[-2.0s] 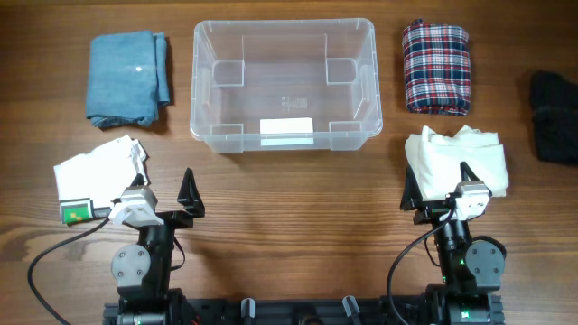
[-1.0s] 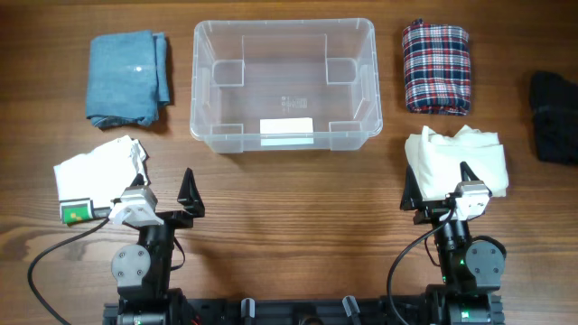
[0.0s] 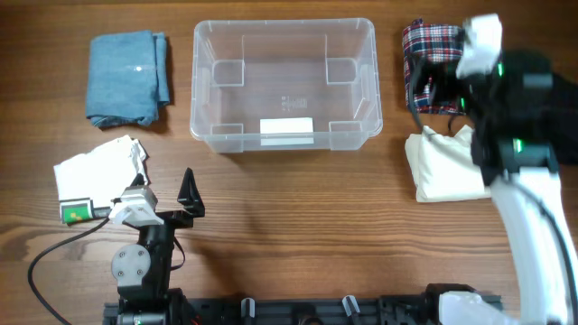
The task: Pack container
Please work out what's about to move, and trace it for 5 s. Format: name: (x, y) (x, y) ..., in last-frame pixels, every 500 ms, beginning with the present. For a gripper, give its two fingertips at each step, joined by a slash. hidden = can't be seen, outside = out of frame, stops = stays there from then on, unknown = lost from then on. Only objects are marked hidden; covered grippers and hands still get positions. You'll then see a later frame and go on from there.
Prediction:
folded plaid cloth: (437, 68) (437, 68) (437, 68) (437, 68) (437, 68) (435, 66) (438, 16) (342, 47) (265, 69) (247, 81) (245, 88)
robot's right gripper: (410, 49)/(461, 39) (468, 17)/(512, 22) (461, 52)/(491, 56) (452, 66)/(478, 70) (448, 72)/(464, 74) (453, 66)/(454, 66) outside (349, 29)/(351, 30) (268, 55)/(270, 55) (249, 69)/(251, 69) (245, 80)/(248, 80)

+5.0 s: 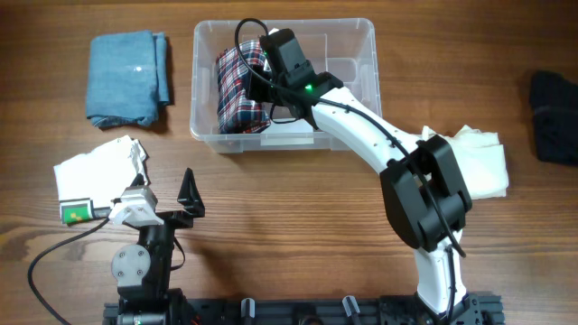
folded plaid cloth: (245, 88) (249, 92) (253, 93) stops
folded cream cloth: (457, 164) (457, 164) (457, 164) (457, 164) (454, 156) (446, 135) (447, 130) (448, 128) (444, 84) (441, 41) (344, 54)
robot's right gripper: (245, 80)/(248, 80) (235, 91)/(272, 91) (301, 70)/(345, 62) (467, 115)/(499, 154) (440, 167)/(462, 206) (439, 135)/(465, 161) (458, 127)/(481, 155) (463, 131)/(473, 146) (458, 125)/(461, 128) (460, 31)/(465, 31) (338, 51)/(344, 49)

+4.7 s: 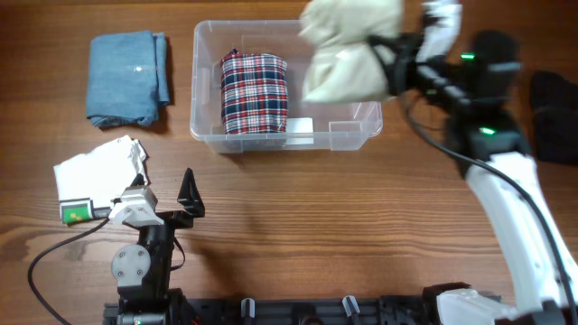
folded cream cloth: (350, 45) (339, 62) (328, 78) (322, 87) stops
folded black garment: (558, 117) (558, 117) (558, 117) (558, 117) (558, 117) (558, 117) (558, 117) (553, 115) (534, 103) (518, 88) (450, 35)
robot's right gripper: (375, 37)/(381, 35) (334, 62)/(339, 61) (315, 60)/(348, 55) (370, 16)/(415, 21) (535, 58)/(576, 86) outside outside (568, 127)/outside (518, 108)/(543, 133) (528, 117)/(530, 119) (496, 28)/(498, 30)

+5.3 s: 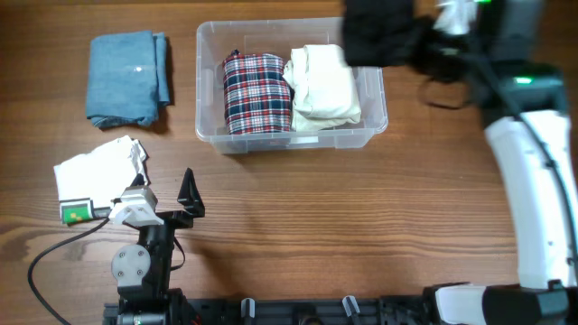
folded black garment: (378, 14) (275, 47) (244, 72) (244, 87) stops
robot's left gripper: (142, 175)/(188, 170) (142, 175)/(188, 170) (142, 175)/(188, 170) (142, 175)/(188, 170) (142, 175)/(188, 170) (142, 175)/(188, 170) (142, 175)/(188, 170) (142, 175)/(188, 170) (148, 175)/(192, 172) (142, 135)/(191, 132) (132, 153)/(179, 139)
robot's right gripper: (385, 33)/(387, 35) (280, 74)/(282, 75) (249, 94)/(254, 96) (232, 94)/(268, 103) (273, 71)/(274, 71) (264, 97)/(265, 97) (248, 86)/(277, 77) (436, 28)/(477, 53) (476, 30)/(512, 62) stops

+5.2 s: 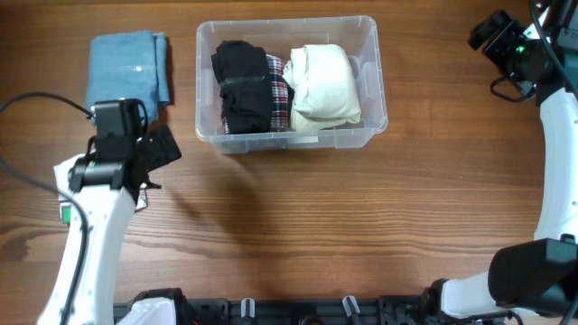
white garment with green label: (100, 179) (100, 179) (100, 179) (101, 178) (107, 165) (120, 134) (163, 96) (241, 64) (302, 80) (309, 76) (316, 72)
robot's left gripper: (118, 162)/(163, 144) (110, 175)/(149, 156) (113, 175)/(147, 158) (131, 174)/(131, 174) (125, 150)/(126, 150) (129, 134)/(129, 134) (171, 106)/(171, 106) (243, 70)/(243, 70) (295, 71)/(295, 71) (303, 39)/(304, 39) (307, 50)/(307, 50)

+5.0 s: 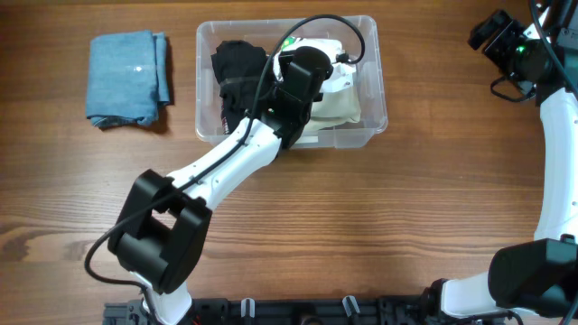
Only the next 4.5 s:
robot's left gripper: (307, 50)/(307, 50) (340, 57)/(344, 93) (316, 49)/(338, 64) (316, 54)/(316, 54) (320, 83)/(320, 83) (323, 82)/(323, 82) (347, 77)/(347, 77) (340, 91)/(340, 91) (222, 80)/(272, 88) (182, 90)/(245, 96)

